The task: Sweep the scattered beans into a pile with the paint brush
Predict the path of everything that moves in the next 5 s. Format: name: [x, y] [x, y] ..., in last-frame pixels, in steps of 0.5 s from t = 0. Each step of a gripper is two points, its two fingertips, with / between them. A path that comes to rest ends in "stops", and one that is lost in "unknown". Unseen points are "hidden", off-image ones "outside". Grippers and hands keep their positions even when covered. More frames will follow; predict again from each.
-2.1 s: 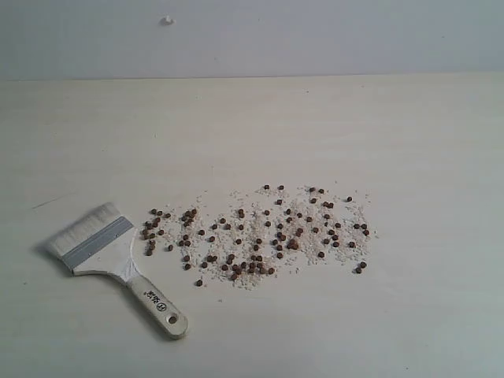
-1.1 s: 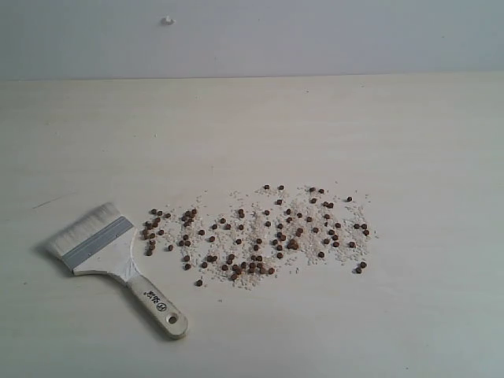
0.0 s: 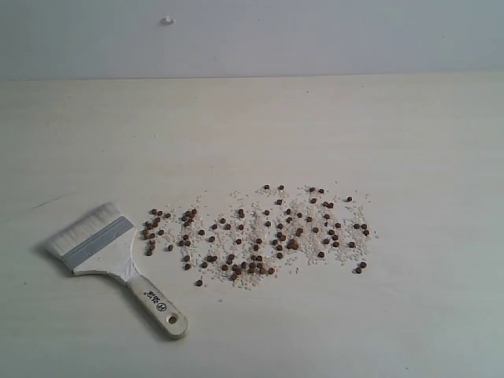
robot's right gripper: outside outside outside outside outside outside outside outside [381, 108]/[382, 108] [229, 210]/[238, 202] [150, 265]/[176, 233]

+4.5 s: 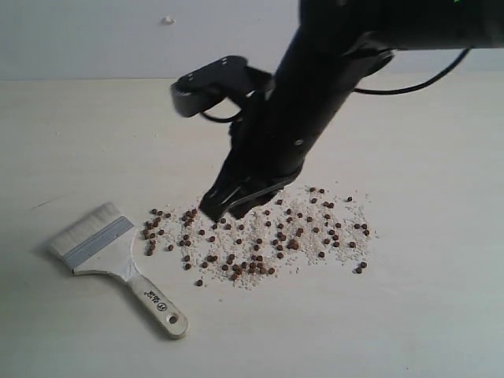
robot's right gripper: [229, 210]/[238, 202] [150, 265]/[176, 233] [146, 265]/[173, 236] [135, 269]/[165, 239] [134, 277]/[166, 246] [112, 279]/[147, 249] [120, 289]/[154, 258] [116, 285]/[150, 254] [110, 281]/[146, 251] stops

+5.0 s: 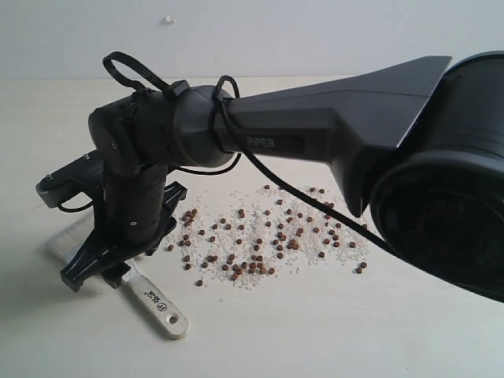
white paint brush: [114, 263] [114, 263] [114, 263] [114, 263] [114, 263] [114, 263] [115, 262] [116, 261] [118, 257] [119, 250] [120, 243]
robot's right gripper: [108, 282]/[144, 251] [119, 288]/[153, 256] [119, 294]/[154, 262] [115, 288]/[150, 257] [110, 289]/[145, 258] [113, 288]/[145, 260] [123, 287]/[155, 260] [119, 296]/[150, 268] [124, 293]/[152, 265] [129, 288]/[145, 270] [136, 273]/[152, 254]

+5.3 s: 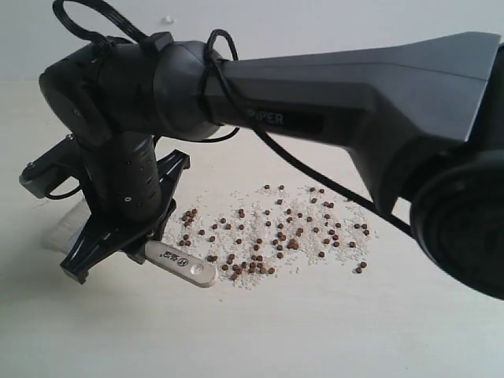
white paint brush: [121, 239] [97, 187] [127, 215] [229, 207] [250, 198] [270, 189] [291, 180] [260, 182] [235, 174] [226, 169] [225, 171]
robot's left gripper: outside outside outside outside outside outside [15, 44]/[15, 44] [94, 117]/[93, 151] [122, 158]/[110, 213] [143, 147]/[127, 196] [167, 136]/[150, 184]
robot's right gripper: [134, 258]/[151, 239] [113, 209]/[134, 189] [141, 237]/[161, 217] [239, 230]/[256, 210] [266, 217]/[281, 197] [269, 213]/[284, 193] [297, 198]/[313, 183] [260, 203]/[277, 191] [247, 187]/[263, 176] [238, 187]/[254, 176] [239, 190]/[255, 179]

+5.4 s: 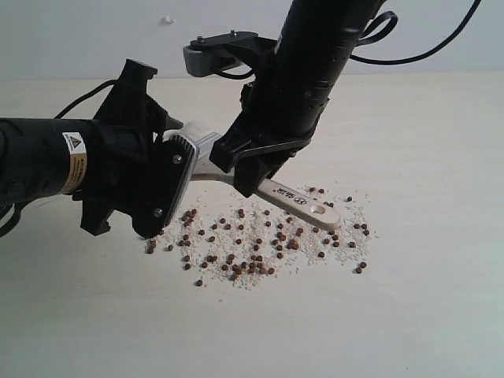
white paint brush: [225, 172] [223, 172] [220, 173] [216, 175] [214, 161] [214, 127] [213, 109] [171, 132] [178, 122] [187, 125] [200, 143]
robot's left gripper: [182, 122]/[167, 171] [187, 148]/[179, 170] [180, 145]/[175, 158] [176, 143]/[171, 156] [162, 141]/[159, 154] [169, 133]/[177, 145] [205, 154]/[215, 161] [168, 186]/[176, 195] [180, 159]/[187, 165] [174, 176]/[178, 181] [188, 200]/[190, 208]
robot's right gripper: [238, 190]/[254, 179] [238, 190]/[254, 179] [234, 185]/[250, 176] [230, 185]/[258, 167] [303, 108]/[334, 79] outside [480, 127]/outside [363, 112]/[389, 93] [446, 84]/[471, 71] [415, 160]/[426, 153] [268, 67]/[280, 52]

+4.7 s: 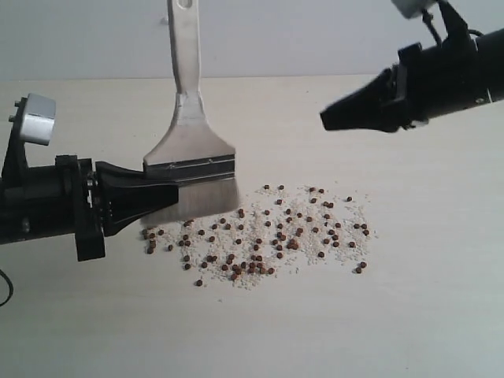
white paint brush: [191, 132] [208, 153] [207, 147] [206, 139] [225, 127] [249, 113] [272, 99] [365, 121] [438, 120] [475, 153] hidden
robot's left gripper: [179, 184]/[183, 190] [191, 208]/[193, 216] [191, 208]/[193, 216] [189, 193]/[192, 202] [189, 191]/[192, 200] [186, 178]/[196, 207] [167, 188]/[172, 206] [129, 179]/[129, 179] outside outside outside
robot's right gripper: [319, 121]/[325, 116] [229, 91]/[241, 69] [213, 79]/[225, 62] [162, 75]/[174, 59] [163, 66]/[167, 59] [164, 65]/[166, 62] [230, 14]/[234, 13] [344, 17]/[351, 17] outside [477, 34]/[487, 35] outside

